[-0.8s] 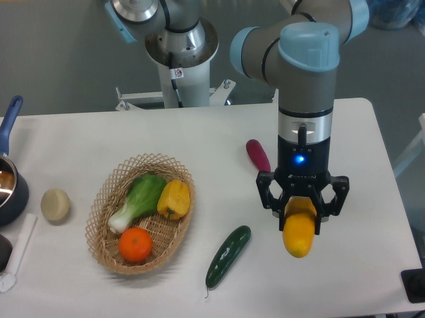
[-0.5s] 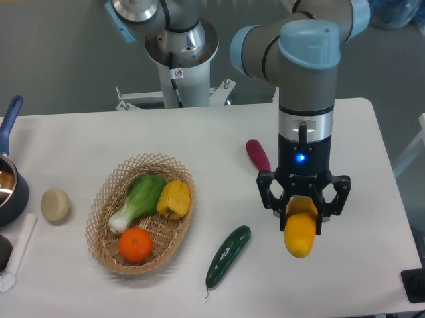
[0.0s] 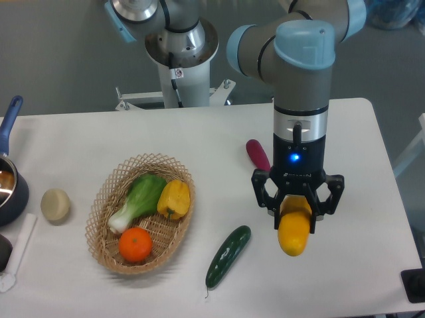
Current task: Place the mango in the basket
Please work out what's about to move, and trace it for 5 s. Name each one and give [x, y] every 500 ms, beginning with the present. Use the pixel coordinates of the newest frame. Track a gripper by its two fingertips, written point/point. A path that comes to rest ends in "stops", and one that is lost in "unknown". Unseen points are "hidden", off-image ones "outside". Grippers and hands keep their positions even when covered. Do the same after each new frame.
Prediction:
yellow mango: [294, 225] [268, 238] [227, 234] [177, 209] [139, 197] [139, 207] [136, 213] [133, 214] [135, 214] [137, 215] [139, 213]
gripper: [300, 228]/[281, 226] [283, 239]/[265, 237] [238, 242]/[223, 238] [184, 202]/[173, 195] [146, 197]/[133, 193] [145, 206]/[132, 202] [148, 215]/[132, 212] [143, 215]/[123, 210] [145, 214]/[121, 208] [155, 214]/[119, 206] [198, 212]/[158, 210]

